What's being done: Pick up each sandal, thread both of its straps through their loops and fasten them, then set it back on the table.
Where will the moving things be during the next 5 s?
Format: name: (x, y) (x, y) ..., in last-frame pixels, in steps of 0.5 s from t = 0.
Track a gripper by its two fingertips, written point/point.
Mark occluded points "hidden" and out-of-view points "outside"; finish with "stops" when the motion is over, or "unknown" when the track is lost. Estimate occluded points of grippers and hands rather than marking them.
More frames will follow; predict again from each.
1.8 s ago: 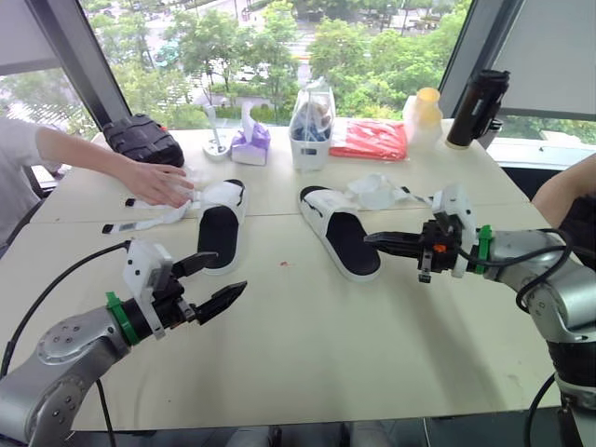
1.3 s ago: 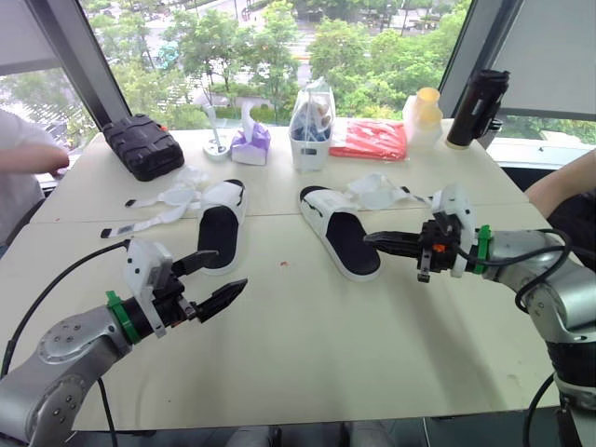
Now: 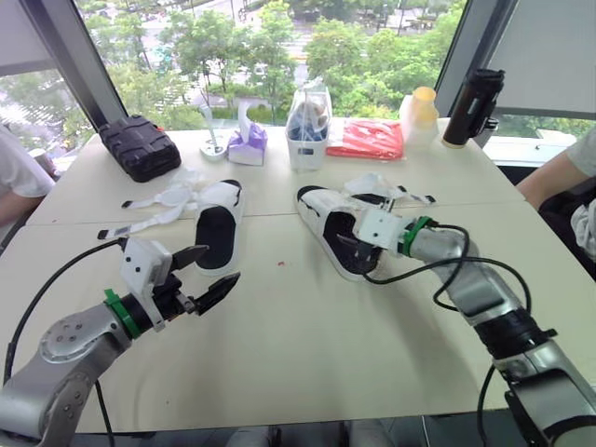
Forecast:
white sandal with black footbed: (340, 230) (332, 228) (323, 226) (322, 257) (320, 292) (318, 318) (319, 318) (322, 318) (327, 317) stops
left gripper: (209, 247)/(240, 272) (208, 249)/(241, 274) (208, 251)/(242, 276) (206, 241)/(238, 265) (206, 235)/(237, 259) (214, 246)/(244, 273) (233, 280)/(253, 300) (265, 315)/(269, 318) (291, 322)/(294, 326) (298, 320)/(300, 325) (299, 321)/(301, 326)
right gripper: (335, 235)/(350, 196) (323, 223)/(327, 195) (311, 210)/(304, 194) (301, 248)/(302, 246) (292, 288)/(300, 293) (293, 302)/(301, 301) (319, 274)/(323, 250) (347, 252)/(347, 202) (339, 242)/(348, 197) (332, 248)/(343, 219) (305, 252)/(311, 251)

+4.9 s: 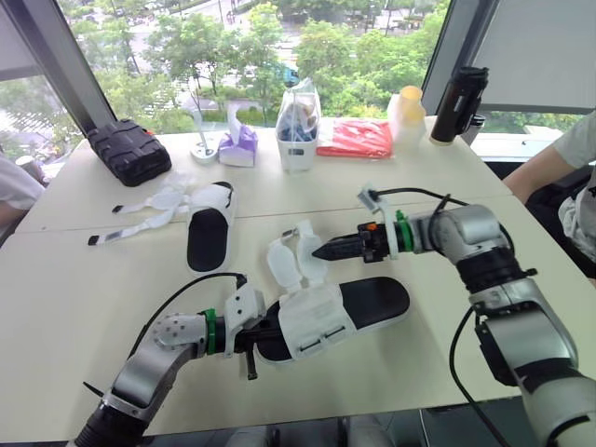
white sandal with black footbed: (328, 314) (328, 314) (327, 313) (326, 311) (326, 308) (337, 318) (343, 320) (345, 321) stops
left gripper: (299, 321)/(301, 326) (299, 321)/(301, 326) (299, 322)/(301, 326) (300, 323)/(301, 327) (303, 325)/(305, 330) (306, 325)/(308, 330) (306, 326)/(308, 331) (308, 330)/(310, 335) (311, 336)/(313, 340) stops
right gripper: (311, 254)/(318, 253) (278, 243)/(286, 240) (273, 221)/(280, 221) (272, 201)/(278, 204) (290, 218)/(296, 218) (331, 332)/(332, 325) (381, 404)/(353, 364) (391, 422)/(358, 370) (363, 412)/(350, 372) (341, 402)/(343, 376) (339, 375)/(343, 371)

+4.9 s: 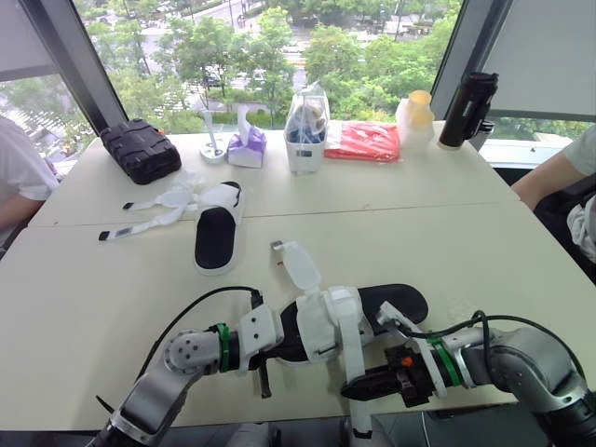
right gripper: (340, 393)/(344, 388) (333, 303)/(339, 300) (330, 296)/(335, 294) (330, 296)/(335, 294) (330, 298)/(335, 296) (331, 300)/(335, 298) (329, 305)/(334, 302) (332, 320)/(336, 315) (346, 352)/(349, 324) (380, 355)/(374, 311) (393, 379)/(391, 339)

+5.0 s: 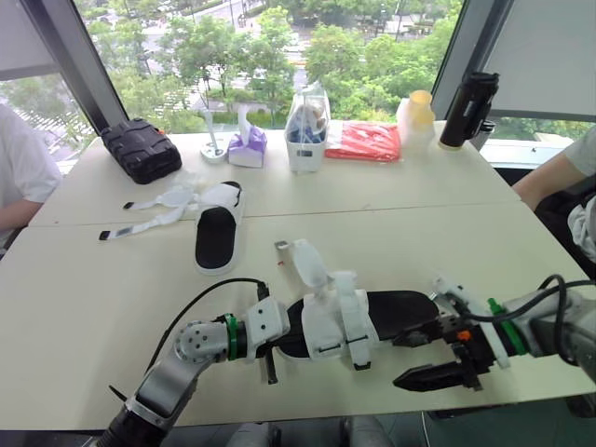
right gripper: (393, 383)/(391, 343) (354, 389)/(356, 353) (351, 398)/(354, 382) (377, 434)/(379, 431) (377, 407)/(376, 401) (343, 341)/(345, 335) (322, 315)/(330, 305) (315, 261)/(332, 244) (329, 259)/(346, 235) (331, 269)/(346, 241) (320, 265)/(330, 246)

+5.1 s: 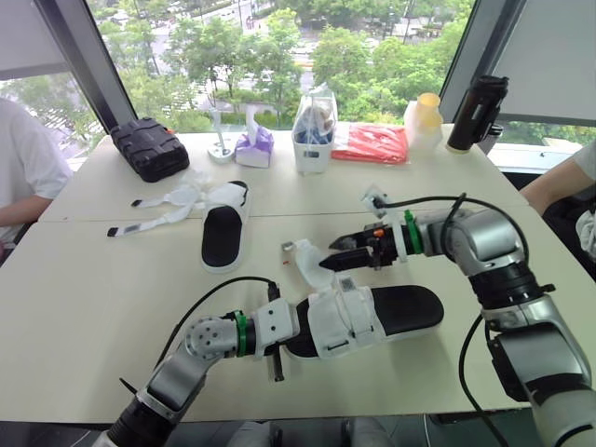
white sandal with black footbed: (359, 319) (357, 319) (354, 318) (354, 319) (356, 321) (361, 326) (369, 331) (376, 333) stops
left gripper: (327, 327)/(329, 332) (325, 326)/(327, 331) (324, 325)/(326, 330) (324, 325)/(326, 330) (326, 327)/(327, 331) (324, 331)/(326, 336) (327, 338)/(328, 342) (330, 340)/(332, 344) stops
right gripper: (319, 264)/(328, 247) (283, 272)/(291, 260) (267, 247)/(275, 246) (272, 239)/(280, 239) (300, 289)/(305, 286) (325, 372)/(322, 351) (375, 425)/(346, 352) (405, 443)/(360, 382) (422, 427)/(379, 363) (407, 412)/(389, 358) (376, 410)/(378, 381)

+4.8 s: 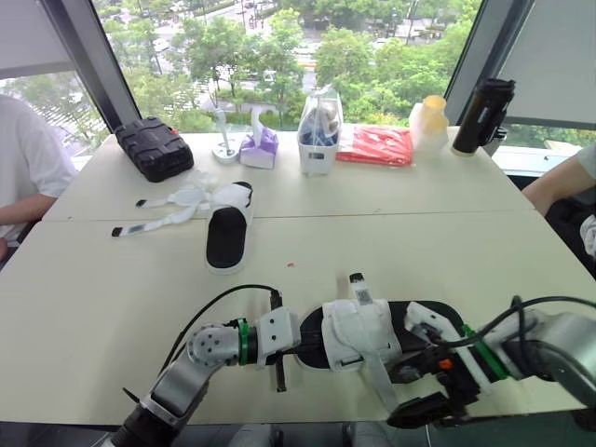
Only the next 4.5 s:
right gripper: (386, 422)/(386, 377) (361, 392)/(366, 386) (323, 348)/(329, 344) (302, 332)/(308, 329) (305, 337)/(310, 332) (312, 334)/(317, 329) (316, 334)/(321, 329) (313, 333)/(318, 328) (313, 338)/(318, 332) (314, 342)/(319, 336)

